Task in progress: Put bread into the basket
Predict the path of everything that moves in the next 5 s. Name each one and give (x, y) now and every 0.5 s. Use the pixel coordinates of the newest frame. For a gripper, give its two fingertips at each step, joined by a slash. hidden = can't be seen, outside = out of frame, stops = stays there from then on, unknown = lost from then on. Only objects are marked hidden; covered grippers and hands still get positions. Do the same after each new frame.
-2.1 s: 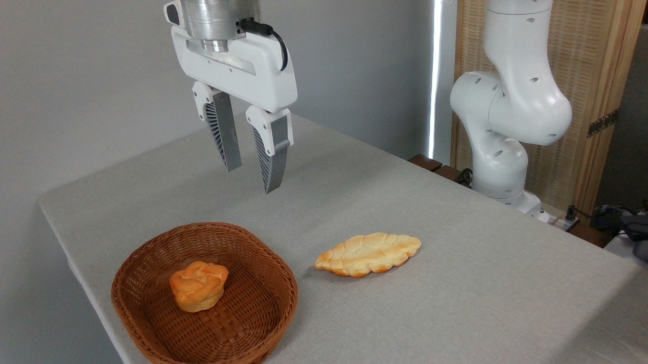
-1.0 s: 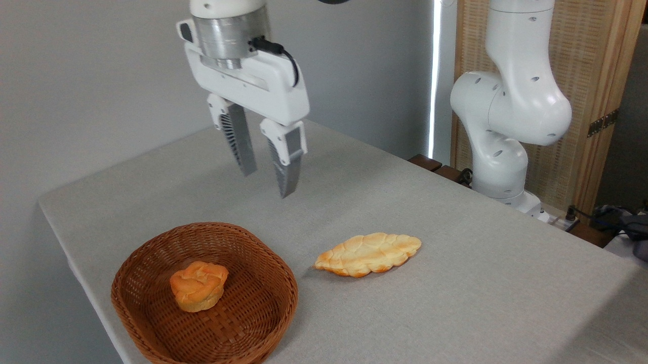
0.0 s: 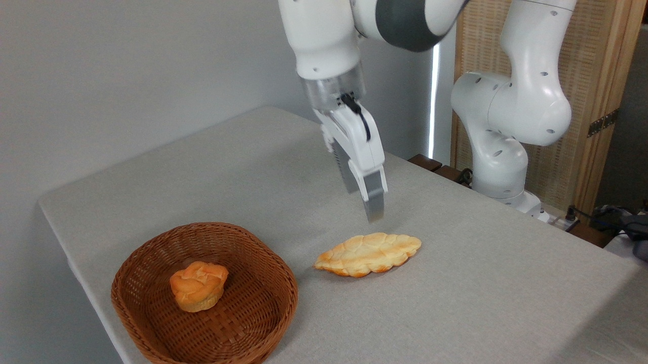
long pale bread loaf: (369, 254) (369, 254) (369, 255) (368, 256) (367, 256) (367, 256) (367, 256) (368, 253) (339, 216) (263, 197) (190, 263)
robot gripper: (353, 192)/(376, 220) (380, 212)/(392, 246) (382, 231)/(389, 261) (385, 237)/(389, 270) (378, 240)/(379, 275) (368, 244)/(365, 279) (366, 248)/(362, 276) (366, 250)/(365, 270) (336, 213)/(342, 231) (258, 193)/(271, 211) (188, 259)/(200, 279)

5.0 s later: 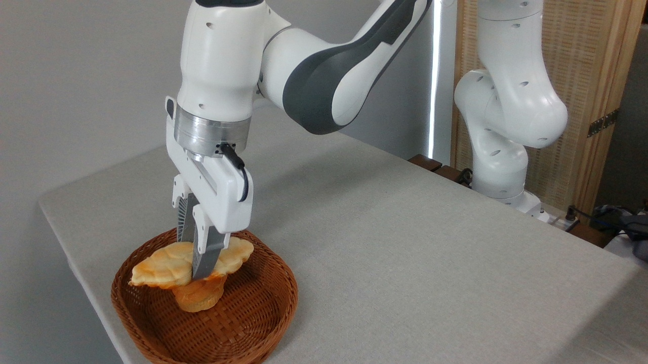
long pale bread loaf: (190, 263) (192, 268) (197, 286) (199, 310) stops
robot gripper: (188, 259)/(200, 279) (191, 263)/(201, 284) (188, 255)/(205, 294) (190, 243)/(215, 281) (201, 223)/(231, 255) (215, 200)/(249, 226) (228, 177)/(267, 197) (230, 170)/(269, 188) (229, 166)/(268, 185) (237, 165)/(275, 184) (244, 165)/(280, 184)

